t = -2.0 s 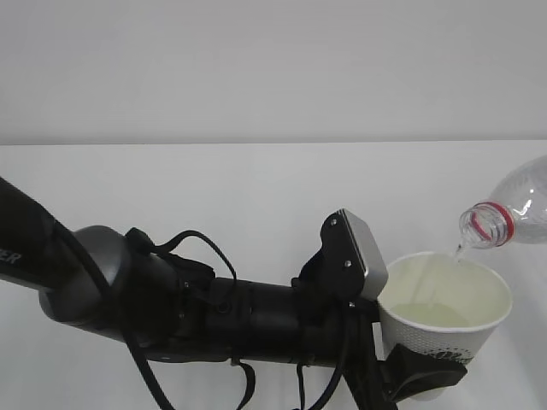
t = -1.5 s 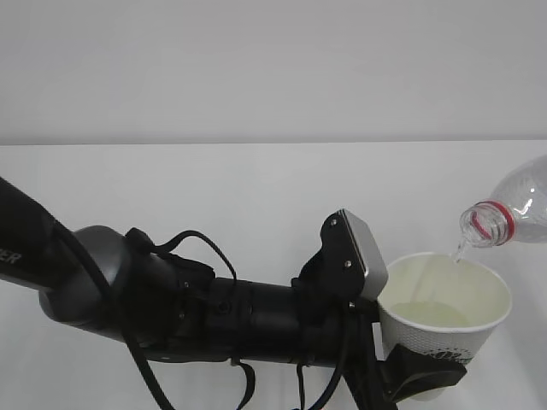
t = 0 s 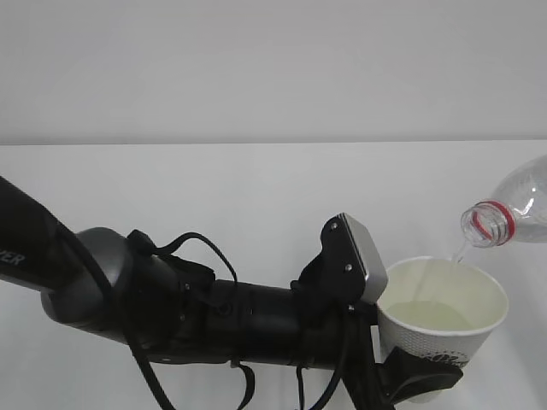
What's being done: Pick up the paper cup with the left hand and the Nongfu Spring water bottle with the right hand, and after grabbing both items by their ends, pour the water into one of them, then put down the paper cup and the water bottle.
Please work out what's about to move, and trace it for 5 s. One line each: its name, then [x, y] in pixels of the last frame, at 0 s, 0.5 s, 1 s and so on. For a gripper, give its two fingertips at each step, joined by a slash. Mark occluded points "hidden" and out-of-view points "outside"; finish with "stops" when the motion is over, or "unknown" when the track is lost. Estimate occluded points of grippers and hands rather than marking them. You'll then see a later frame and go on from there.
clear water bottle with red label: [521, 206] [521, 206] [521, 206] [521, 207] [521, 207] [521, 207] [521, 207] [522, 205] [523, 201] [528, 179] hidden

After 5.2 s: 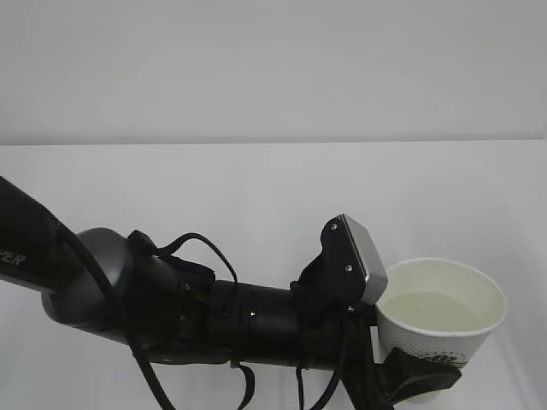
white paper cup: [438, 325] [435, 319] [435, 318] [435, 317] [434, 317] [434, 316] [431, 308] [431, 307] [429, 303] stops
clear water bottle with red label: hidden hidden [544, 208] [540, 212] [536, 217] [532, 222] [529, 221] [523, 217] [520, 215] stops
robot's left gripper: [431, 325]/[457, 375] [429, 319]/[456, 367] [428, 318]/[456, 365] [428, 318]/[456, 365] [428, 318]/[456, 365] [428, 317]/[456, 364] [425, 309]/[454, 353] [424, 307]/[454, 352] [422, 302]/[453, 344] stops
robot's right gripper: outside outside outside outside [526, 188]/outside [512, 212]/outside [507, 212]/outside [491, 226]/[529, 224] [482, 223]/[520, 220] [481, 225]/[518, 222] [477, 225]/[520, 222]

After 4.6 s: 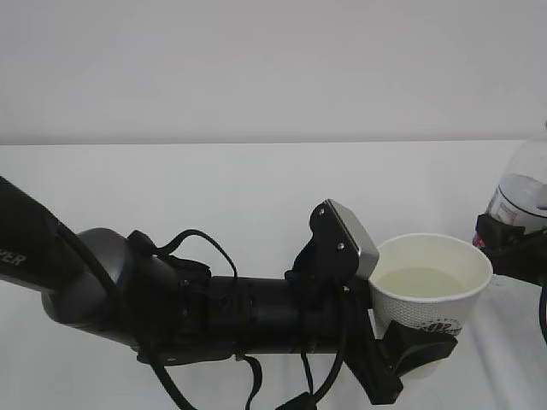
white paper cup: [428, 301] [428, 301] [429, 299] [429, 299] [429, 299] [423, 295] [410, 284] [387, 265] [322, 215] [280, 194] [244, 188]
clear water bottle with red label: [517, 214] [515, 214] [513, 214] [510, 215] [510, 215] stops
robot's left gripper: [422, 302]/[453, 344] [422, 301]/[453, 343] [424, 300]/[455, 342] [424, 300]/[455, 342] [424, 300]/[455, 342] [423, 300]/[454, 342] [408, 289]/[439, 328] [382, 263]/[413, 293] [318, 217]/[346, 236] [288, 199]/[314, 217] [258, 198]/[284, 213]
robot's right gripper: [481, 225]/[518, 222] [476, 225]/[520, 222] [472, 220]/[521, 216] [475, 252]/[524, 248] [501, 251]/outside [531, 225]/outside [545, 209]/outside [522, 231]/outside stops

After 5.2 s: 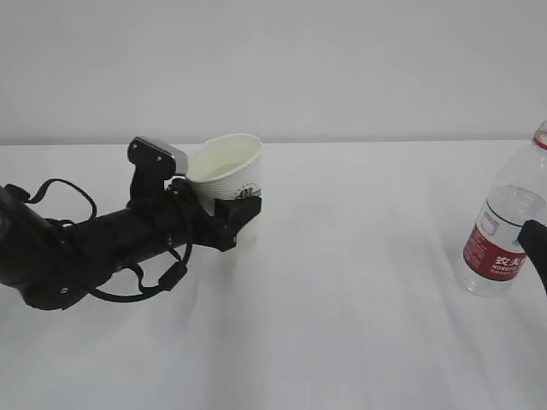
white paper cup: [227, 185] [176, 185] [144, 196] [127, 208] [124, 210] [124, 212] stops
robot's left gripper: [226, 189]/[252, 201] [180, 191]/[209, 197] [135, 210]/[167, 211] [125, 218]/[158, 219] [122, 222]/[155, 223] [122, 222]/[156, 223] [120, 225]/[161, 227] [116, 238]/[162, 237] [102, 261]/[149, 259] [89, 281]/[136, 284] [86, 257]/[130, 260]
robot's right gripper: [524, 231]/outside [524, 231]/outside [524, 231]/outside [524, 231]/outside [523, 232]/outside [522, 232]/outside [522, 232]/outside [522, 232]/outside [522, 233]/outside [526, 215]/outside [530, 205]/outside

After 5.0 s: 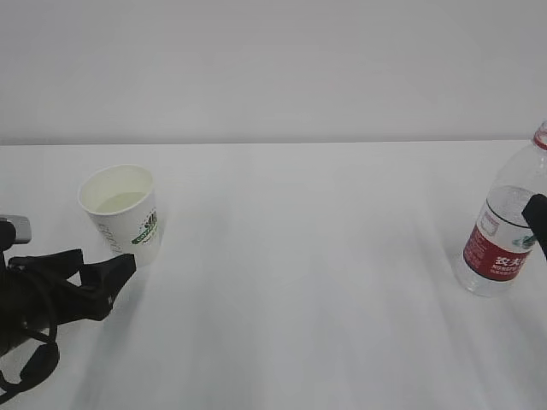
robot's left gripper: [86, 257]/[130, 260] [70, 195]/[113, 198] [30, 130]/[75, 127] [34, 91]/[80, 85] [10, 69]/[59, 63] outside/[3, 61] outside outside stops
robot's right gripper: [530, 205]/outside [544, 115]/outside outside outside outside stops

